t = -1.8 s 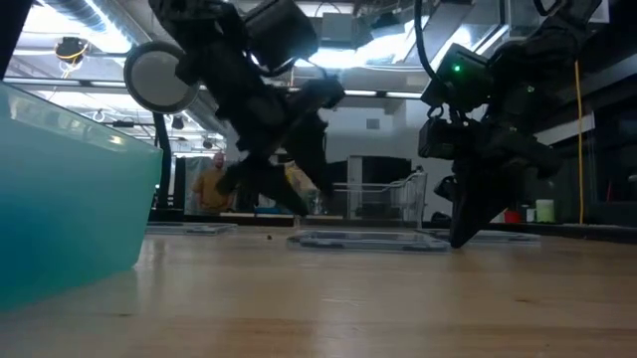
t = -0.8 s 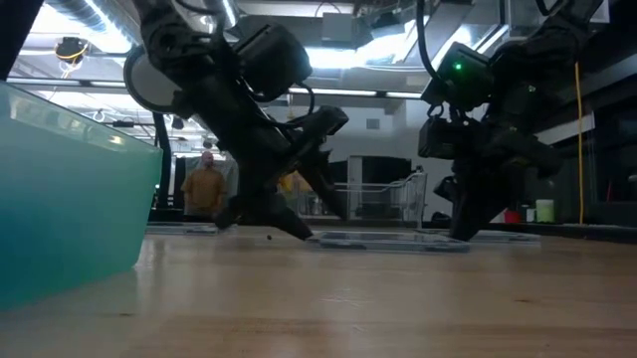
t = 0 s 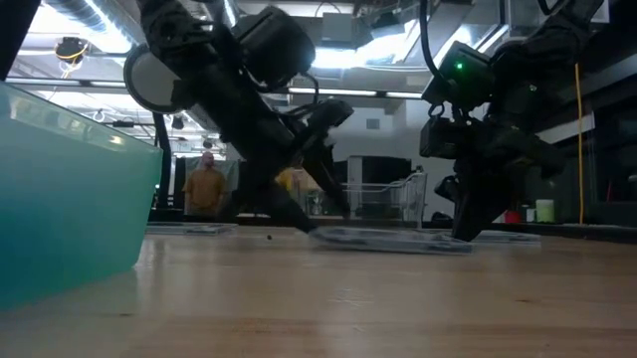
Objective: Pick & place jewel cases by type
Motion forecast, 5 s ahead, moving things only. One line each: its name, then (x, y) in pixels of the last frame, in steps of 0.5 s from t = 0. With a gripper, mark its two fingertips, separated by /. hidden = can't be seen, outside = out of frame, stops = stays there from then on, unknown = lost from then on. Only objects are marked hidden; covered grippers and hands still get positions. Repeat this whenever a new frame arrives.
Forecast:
clear jewel case: (389, 240) (400, 181) (394, 182) (388, 184) (373, 143) (358, 101) hidden hidden hidden hidden hidden
clear jewel case: (480, 237) (480, 237) (486, 236) (491, 236) stops
robot's left gripper: (325, 226)/(352, 205) (367, 123)/(386, 96) (368, 158)/(388, 134) (368, 157)/(376, 148) (356, 154)/(359, 151) (309, 43)/(311, 40) outside outside outside outside outside
robot's right gripper: (457, 249)/(457, 250) (450, 246)/(450, 246) (449, 245)/(449, 245) (450, 245)/(450, 245) (463, 248)/(463, 248) (460, 244)/(459, 244) (410, 201)/(410, 202) (345, 54)/(345, 54) outside outside outside

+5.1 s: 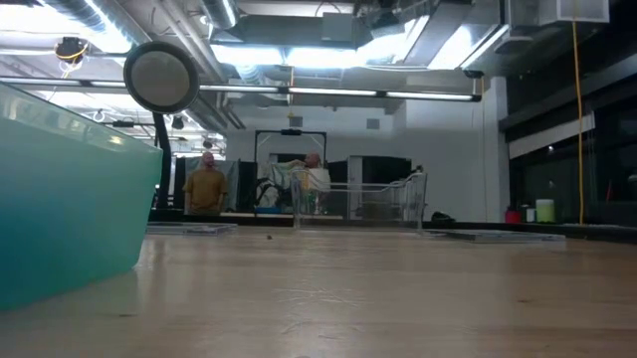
clear jewel case: hidden hidden hidden hidden hidden hidden (325, 25) (351, 105) (355, 134) (358, 162) (361, 187)
robot's left gripper: outside outside outside outside outside outside (308, 10)/(310, 7) (338, 91)/(340, 90) (358, 137)/(361, 136) (353, 167)/(355, 165) (347, 173)/(353, 170)
robot's right gripper: outside outside outside outside outside (382, 7)/(382, 7) outside outside outside outside outside

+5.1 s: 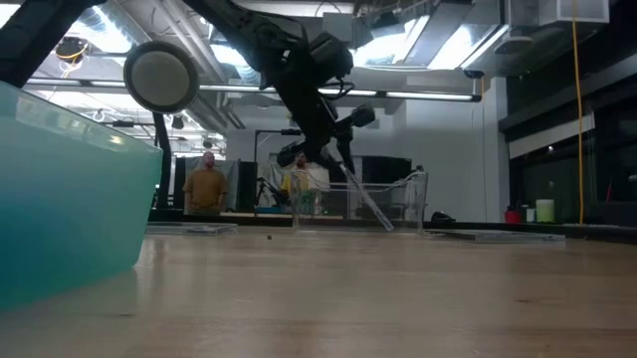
clear jewel case: (360, 189) (354, 207) (356, 227) stops
clear jewel case: (494, 236) (494, 236) (494, 236) (494, 236) (494, 236) (486, 239) (482, 240) (477, 241) (473, 242) (460, 255) (447, 255)
robot's left gripper: (344, 176)/(352, 172) (322, 171)/(336, 167) (311, 122)/(325, 116) (325, 35)/(328, 33) outside (253, 17)/(253, 16) (206, 75)/(206, 75) (198, 74)/(198, 74) (204, 69)/(204, 69) (211, 70)/(211, 70) (208, 90)/(208, 90)
robot's right gripper: outside outside outside (463, 141)/(463, 141) (487, 217)/(487, 217) (481, 234)/(481, 234) (504, 234)/(504, 234) (464, 181)/(464, 181) (488, 240)/(488, 240) (487, 248)/(487, 249) (489, 170)/(489, 170)

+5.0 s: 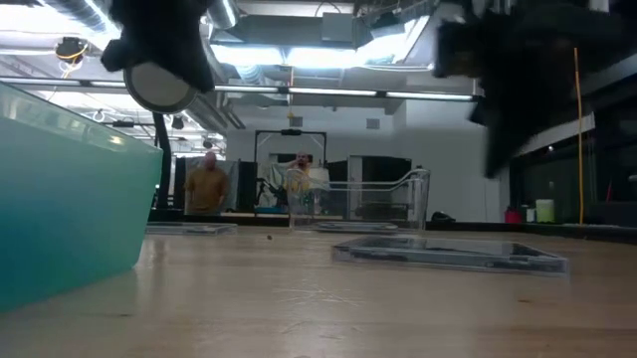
clear jewel case: (447, 255) (447, 255) (447, 255) (406, 253) (383, 251) (384, 250) (389, 247) (390, 202) (405, 186) (387, 201) (380, 207)
robot's left gripper: (208, 90)/(208, 90) (243, 152)/(257, 130) (283, 188)/(302, 159) (309, 193)/(330, 162) (269, 227)/(294, 202) (298, 257)/(325, 228) (311, 237)/(337, 208) (338, 150)/(357, 118) (352, 149)/(372, 114) (324, 185)/(344, 162) (332, 175)/(338, 168)
robot's right gripper: (489, 170)/(489, 170) (616, 236)/(615, 236) (603, 266)/(603, 266) (499, 264)/(499, 264) (454, 251)/(454, 251) (456, 252)/(456, 252) (459, 253)/(459, 253) (459, 253)/(459, 253) (454, 250)/(453, 251) stops

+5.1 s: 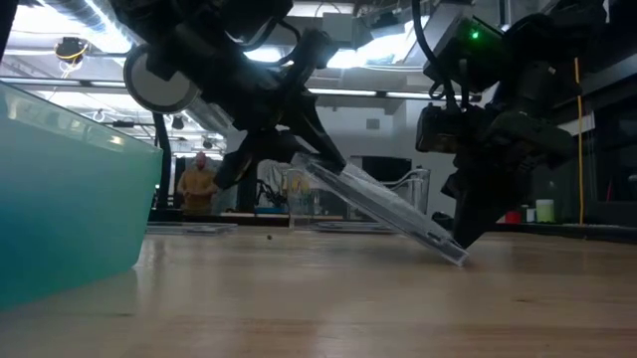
clear jewel case: (379, 208) (342, 177) (331, 67) hidden hidden hidden hidden hidden hidden hidden hidden
robot's left gripper: (333, 174)/(338, 168) (317, 134)/(320, 130) (301, 42)/(303, 38) outside outside outside outside outside outside outside outside
robot's right gripper: (455, 251)/(455, 252) (465, 231)/(465, 231) (441, 181)/(441, 181) (433, 54)/(433, 54) outside outside outside outside stops

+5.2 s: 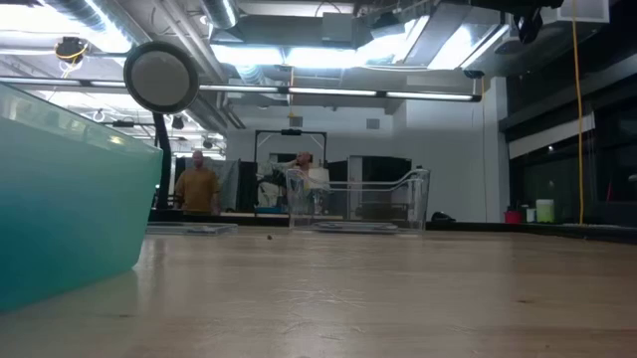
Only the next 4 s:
clear jewel case: hidden hidden (337, 5) (341, 23) (355, 61) (359, 98) (360, 129) (360, 158) (357, 183)
robot's left gripper: outside outside outside (312, 20)/(313, 17) (338, 55)/(339, 52) (338, 86)/(339, 83) (343, 118)/(345, 116) (344, 143)/(345, 140) (341, 165)/(343, 163)

